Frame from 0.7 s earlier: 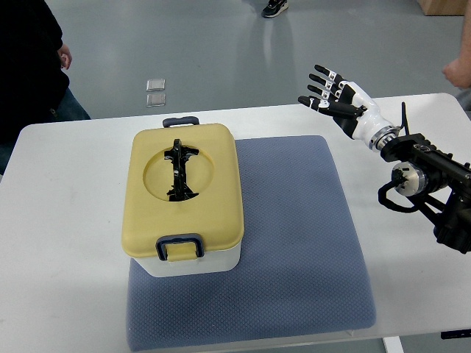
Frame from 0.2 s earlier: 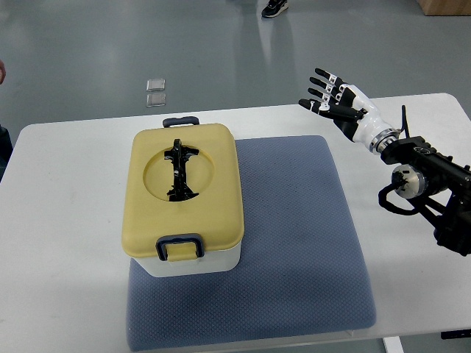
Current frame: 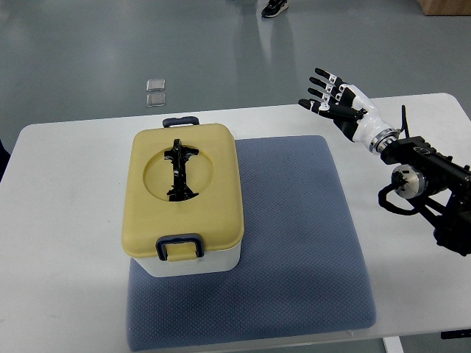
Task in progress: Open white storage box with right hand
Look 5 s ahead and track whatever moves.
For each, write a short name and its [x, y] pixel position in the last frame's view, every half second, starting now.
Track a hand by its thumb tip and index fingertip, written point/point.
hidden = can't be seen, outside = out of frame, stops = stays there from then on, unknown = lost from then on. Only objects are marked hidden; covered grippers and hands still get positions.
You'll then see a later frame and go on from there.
white five-fingered robot hand: [299, 102]/[316, 71] [298, 103]/[314, 71] [297, 104]/[312, 71] [277, 113]/[273, 75] [252, 126]/[222, 82] [226, 139]/[170, 88] [206, 153]/[137, 117] [198, 169]/[134, 155] [196, 178]/[147, 178] [188, 176]/[155, 180] [178, 169]/[159, 175]

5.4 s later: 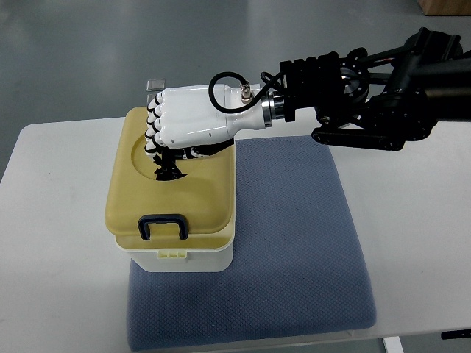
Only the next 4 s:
yellow box lid with black handle: [172, 168] [208, 124] [257, 115] [316, 138] [303, 181] [296, 199] stops
white five-fingered robot hand: [177, 154]/[157, 161] [221, 110]/[201, 113] [273, 100]/[254, 102] [331, 123]/[314, 124] [316, 171]/[299, 171] [311, 180]/[287, 172] [314, 150]/[277, 124] [293, 71]/[279, 15] [280, 47]/[294, 4]

